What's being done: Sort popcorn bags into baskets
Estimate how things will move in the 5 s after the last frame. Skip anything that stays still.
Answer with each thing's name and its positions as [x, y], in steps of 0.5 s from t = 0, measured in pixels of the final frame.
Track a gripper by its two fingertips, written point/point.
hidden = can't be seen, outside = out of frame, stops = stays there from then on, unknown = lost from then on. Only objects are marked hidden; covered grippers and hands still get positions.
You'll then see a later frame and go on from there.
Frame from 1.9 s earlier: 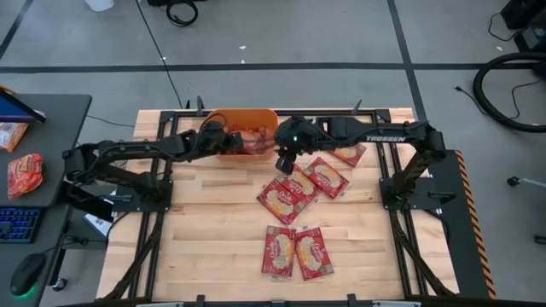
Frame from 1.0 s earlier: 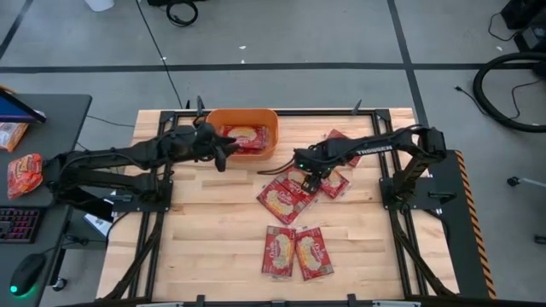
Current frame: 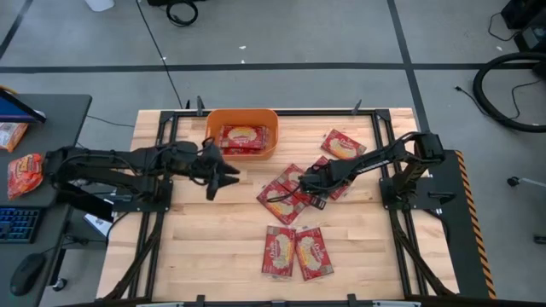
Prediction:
red popcorn bag: [328, 177] [322, 180] [309, 164] [274, 140] [253, 136] stops
robot's left gripper: [240, 172]/[241, 179] [236, 190]/[235, 198] [233, 190]/[234, 197] [225, 177]/[221, 183] [224, 162]/[221, 167] [228, 171]/[227, 176] [224, 166]/[225, 171] [221, 163]/[221, 168] [222, 165]/[222, 169] [222, 171]/[221, 174] [222, 177]/[220, 181]
robot's right gripper: [320, 190]/[322, 185] [316, 190]/[316, 190] [284, 172]/[284, 172] [255, 137]/[255, 137] [244, 127]/[244, 126] [259, 146]/[260, 139] [289, 161]/[292, 153] [326, 148]/[331, 140] [332, 154]/[338, 146] stops

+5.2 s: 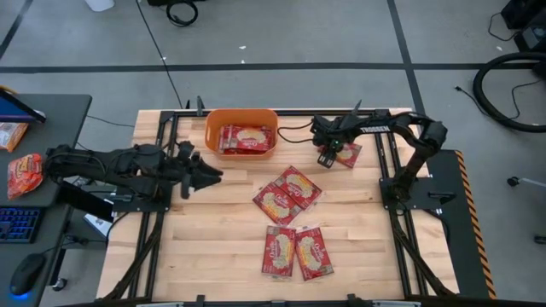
red popcorn bag: [340, 151] [331, 163] [331, 163] [331, 163] [331, 163] [328, 167] [316, 165] [299, 171] [289, 162] [280, 154] [268, 144]
robot's left gripper: [224, 174]/[223, 179] [239, 170]/[240, 178] [255, 186]/[256, 194] [255, 200]/[255, 205] [256, 198]/[256, 203] [261, 171]/[262, 177] [268, 170]/[272, 176] [274, 168]/[281, 177] [278, 165]/[286, 174] [278, 167]/[281, 171] [267, 151]/[267, 152]
robot's right gripper: [327, 157]/[330, 151] [321, 165]/[321, 165] [315, 159]/[316, 156] [308, 153]/[313, 143] [310, 154]/[314, 146] [308, 152]/[308, 152] [299, 156]/[299, 156] [288, 161]/[288, 161] [282, 156]/[282, 156] [278, 154]/[278, 154] [284, 133]/[289, 125]

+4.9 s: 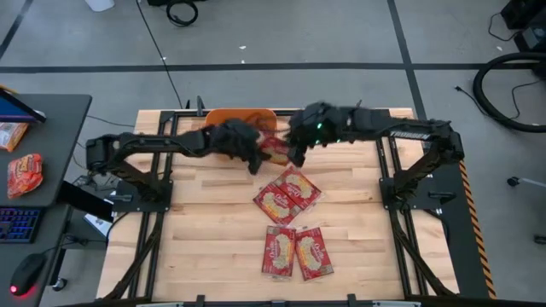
red popcorn bag: [273, 148] [249, 131] [244, 133] stops
robot's left gripper: [272, 157]/[272, 158] [242, 136]/[242, 136] [237, 140]/[241, 140] [237, 132]/[242, 136] [251, 172]/[252, 181] [252, 196]/[256, 202] [254, 194]/[252, 204] [255, 196]/[252, 206] [257, 195]/[255, 204] [255, 199]/[255, 200] [257, 204]/[256, 204]
robot's right gripper: [280, 144]/[283, 138] [291, 124]/[299, 112] [280, 149]/[285, 138] [280, 162]/[284, 150] [292, 191]/[295, 180] [295, 206]/[299, 195] [293, 207]/[297, 198] [290, 206]/[294, 197] [290, 207]/[294, 198] [284, 208]/[288, 199] [279, 209]/[282, 197]

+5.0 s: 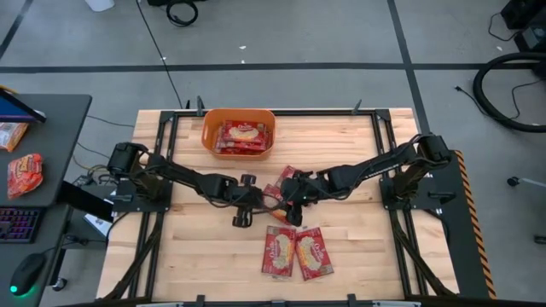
red popcorn bag: [279, 204] [282, 203] [285, 203] [288, 202] [286, 202] [283, 201] [277, 191] [266, 168] [255, 144] [248, 130] [247, 130]
robot's left gripper: [257, 204]/[256, 204] [264, 206]/[264, 206] [264, 207]/[264, 207] [267, 204]/[267, 204] [275, 205]/[275, 211] [270, 202]/[269, 213] [259, 207]/[259, 209] [246, 154]/[246, 156] [239, 133]/[240, 135] [238, 130]/[241, 139] [240, 146]/[245, 157]
robot's right gripper: [279, 209]/[282, 197] [283, 213]/[286, 200] [291, 221]/[293, 210] [295, 216]/[296, 209] [294, 215]/[294, 214] [283, 212]/[284, 212] [284, 211]/[285, 207] [303, 183]/[306, 175] [303, 172]/[307, 163] [302, 164]/[305, 155] [298, 175]/[300, 166]

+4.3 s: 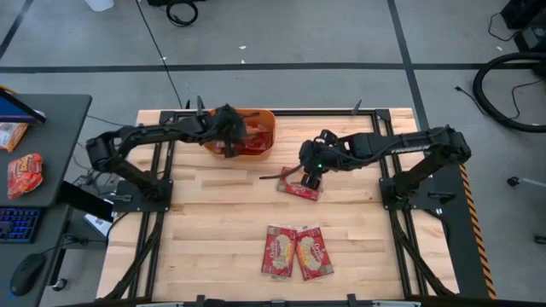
red popcorn bag: [300, 183] [300, 183] [300, 183] [300, 183] [300, 183] [297, 185] [291, 192] [283, 201] [276, 202] [267, 180] [255, 150]
robot's left gripper: [239, 130]/[240, 134] [235, 134]/[239, 146] [248, 164]/[253, 175] [257, 182]/[261, 193] [253, 182]/[258, 193] [249, 187]/[253, 198] [265, 197]/[264, 210] [270, 193]/[270, 209] [264, 201]/[264, 206] [254, 186]/[254, 187] [242, 144]/[242, 146]
robot's right gripper: [302, 164]/[306, 156] [300, 167]/[303, 158] [304, 184]/[307, 177] [300, 193]/[302, 182] [295, 197]/[295, 187] [296, 197]/[296, 194] [289, 200]/[289, 200] [283, 204]/[283, 204] [277, 204]/[277, 204] [280, 180]/[280, 175] [287, 172]/[288, 166]

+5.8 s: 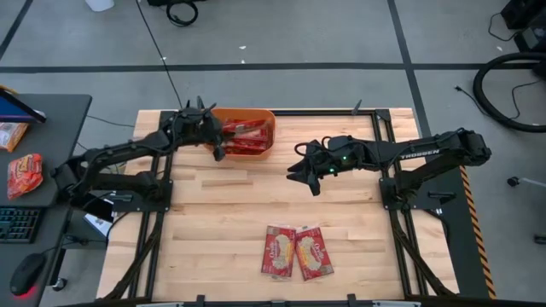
red popcorn bag: [242, 127] [239, 127] [237, 125] [233, 130] [231, 134] stops
red popcorn bag: [278, 252] [278, 252] [278, 252] [278, 252] [278, 252] [278, 252] [278, 252] [277, 221] [276, 190] stops
robot's left gripper: [235, 132]/[236, 133] [230, 129]/[233, 136] [218, 121]/[224, 129] [208, 125]/[215, 132] [228, 168]/[228, 176] [231, 191]/[231, 200] [237, 206]/[235, 215] [236, 212]/[235, 221] [246, 201]/[247, 211] [266, 207]/[268, 215] [266, 193]/[270, 201]
robot's right gripper: [287, 177]/[288, 171] [287, 177]/[288, 171] [286, 177]/[287, 170] [289, 183]/[290, 177] [291, 215]/[291, 208] [290, 239]/[289, 231] [287, 250]/[286, 242] [279, 219]/[280, 213] [283, 183]/[285, 179] [308, 194]/[310, 190] [298, 194]/[298, 185]

